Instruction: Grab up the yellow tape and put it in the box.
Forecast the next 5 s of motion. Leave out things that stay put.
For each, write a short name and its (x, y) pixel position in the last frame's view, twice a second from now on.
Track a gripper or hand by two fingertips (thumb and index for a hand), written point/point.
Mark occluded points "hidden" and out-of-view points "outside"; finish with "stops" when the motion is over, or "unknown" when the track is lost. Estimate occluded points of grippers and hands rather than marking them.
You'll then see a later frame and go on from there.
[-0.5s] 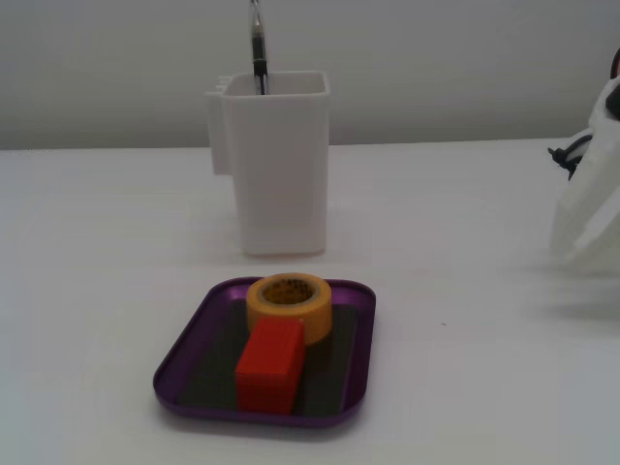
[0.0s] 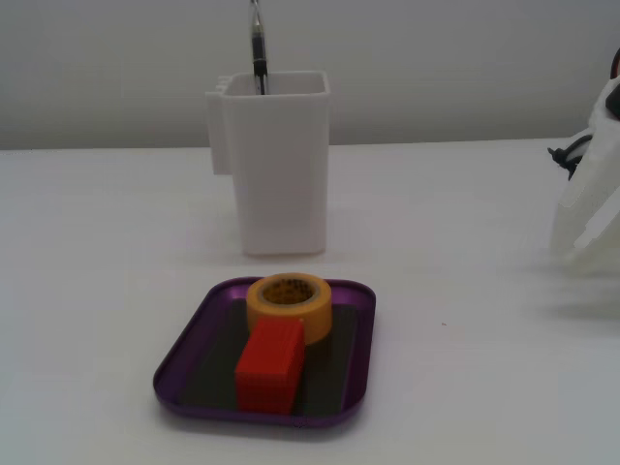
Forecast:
yellow tape roll: (289, 309) (289, 309) (289, 309) (405, 313) (499, 316) (499, 316) (499, 316) (499, 316) (499, 316) (499, 316) (504, 317)
white robot gripper: (556, 255)/(572, 271) (556, 255)/(572, 271) (556, 255)/(572, 271) (556, 254)/(572, 271) (556, 254)/(573, 271) (560, 256)/(578, 274) (558, 229)/(580, 251) (540, 152)/(571, 188) (537, 271)/(610, 287) (507, 304)/(594, 317) (504, 318)/(573, 328)
human hand: outside outside (533, 283)/(492, 242) (551, 289)/(501, 244) (565, 294)/(508, 246) outside outside outside outside outside outside

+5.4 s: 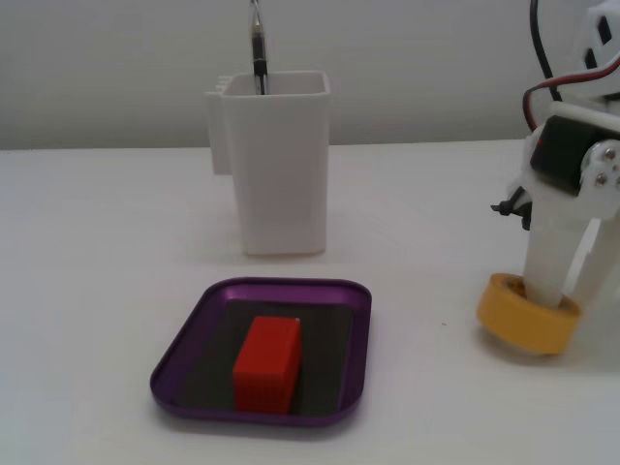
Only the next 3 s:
yellow tape roll: (528, 314) (356, 146) (332, 200) (308, 253) (284, 306) stops
white robot gripper: (542, 318)/(568, 325) (372, 153)/(388, 197) (331, 187)/(373, 224) (290, 222)/(358, 251) (249, 256)/(343, 278) outside (508, 152)/(582, 224)

